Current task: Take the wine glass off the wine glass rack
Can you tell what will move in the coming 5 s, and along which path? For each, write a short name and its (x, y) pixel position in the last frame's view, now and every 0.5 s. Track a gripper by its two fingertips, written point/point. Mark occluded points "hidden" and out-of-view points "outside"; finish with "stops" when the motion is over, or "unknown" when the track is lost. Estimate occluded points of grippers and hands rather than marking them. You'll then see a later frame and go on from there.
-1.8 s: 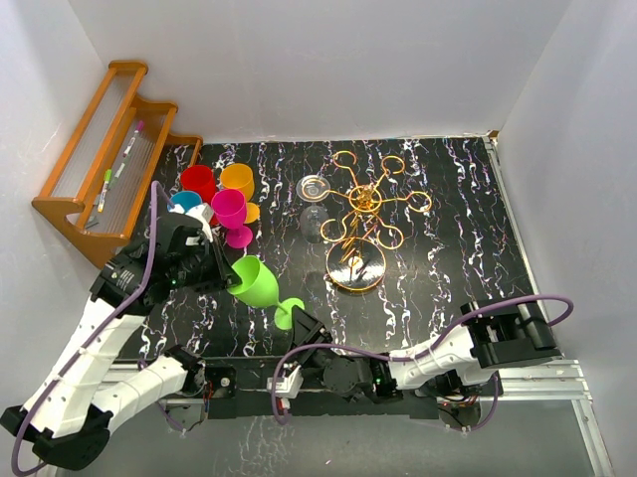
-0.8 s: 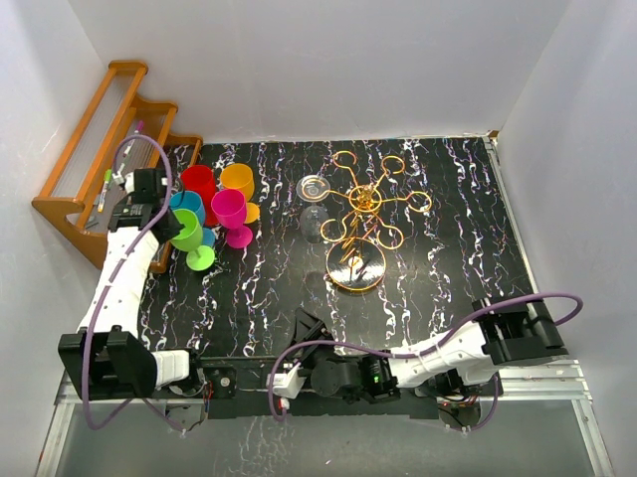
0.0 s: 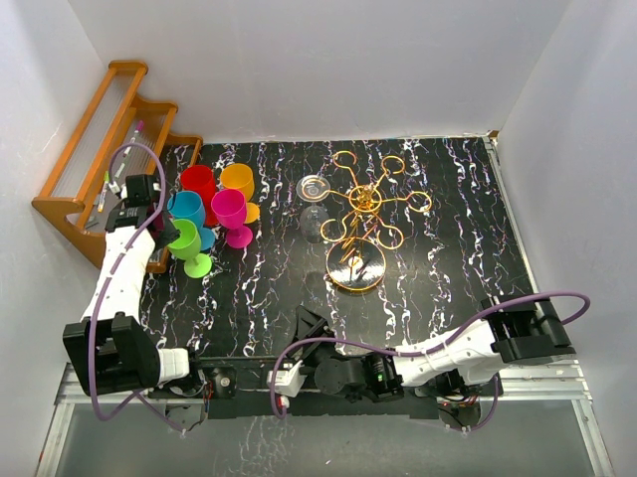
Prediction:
clear wine glass: (314, 212) (314, 212) (314, 212) (314, 212) (314, 212) (307, 204) (305, 200) (312, 197) (319, 195) (317, 192) (295, 180)
robot's left gripper: (159, 246)/(168, 241) (159, 213)/(171, 205) (238, 183)/(246, 176) (288, 179)/(296, 174) (304, 184)/(307, 182) (306, 180)/(307, 180) (310, 177)/(311, 176) (314, 172)/(315, 171) (325, 170)/(326, 169) (326, 168)/(327, 167) (308, 160)/(309, 159)
robot's right gripper: (302, 322)/(297, 309) (300, 323)/(296, 308) (307, 327)/(304, 310) (311, 325)/(309, 308) stops

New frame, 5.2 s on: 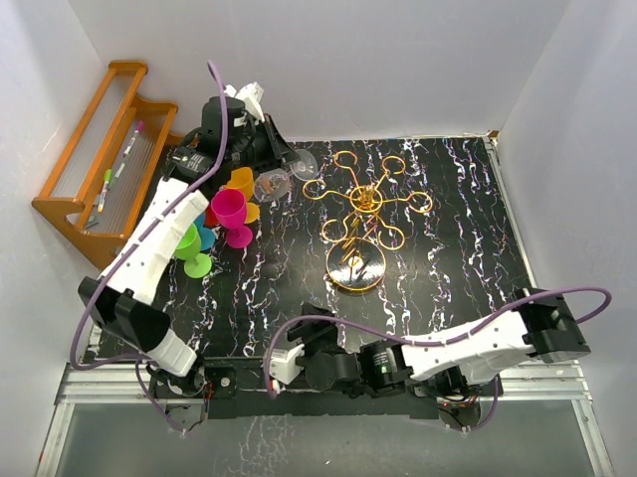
clear wine glass: (283, 177) (256, 180) (229, 219) (226, 242) (242, 245) (241, 241) (241, 233) (248, 241) (264, 288) (273, 289) (274, 292)
robot's left gripper: (298, 157)/(299, 157) (266, 163)/(267, 162) (230, 205)/(232, 204) (229, 232)/(230, 233) (245, 234)/(246, 234) (248, 233)/(249, 233) (249, 234)/(250, 234) (221, 229)/(230, 228) (208, 236)/(219, 233) (236, 257)/(247, 255) (246, 266)/(256, 265)
robot's right gripper: (303, 325)/(303, 306) (288, 319)/(294, 296) (286, 257)/(295, 237) (298, 270)/(289, 254) (278, 253)/(273, 242) (261, 263)/(258, 254) (254, 263)/(254, 262) (253, 278)/(253, 275) (288, 338)/(288, 334) (299, 314)/(299, 311) (300, 305)/(300, 303)

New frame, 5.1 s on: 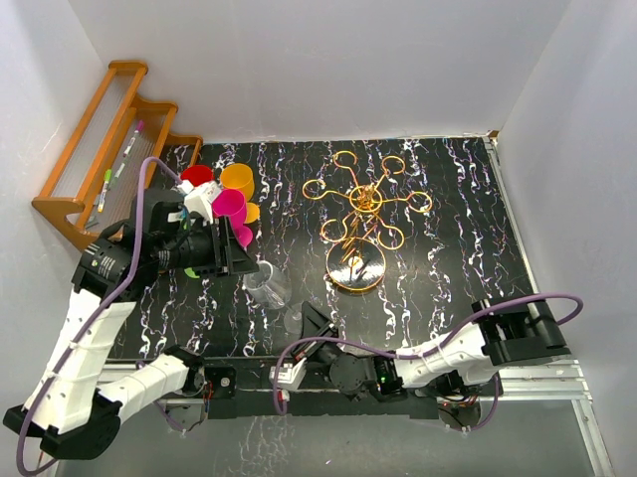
clear wine glass: (274, 292) (270, 288) (265, 283) (259, 278) (236, 260) (227, 248) stops
robot's left gripper: (248, 268)/(258, 266) (253, 272)/(257, 271) (253, 275)/(255, 275) (234, 265)/(236, 265) (211, 249)/(213, 248) (209, 235)/(212, 234) (205, 235)/(210, 234) (190, 219)/(207, 215) (156, 219)/(180, 208) (163, 206)/(187, 197) (167, 235)/(192, 227)
robot's right gripper: (302, 306)/(302, 304) (305, 307)/(305, 305) (306, 307)/(305, 305) (304, 312)/(301, 301) (304, 314)/(301, 303) (304, 315)/(301, 303) (305, 315)/(303, 303) (299, 313)/(297, 300) (256, 197)/(270, 179) (457, 124)/(478, 128) (435, 231)/(458, 238)

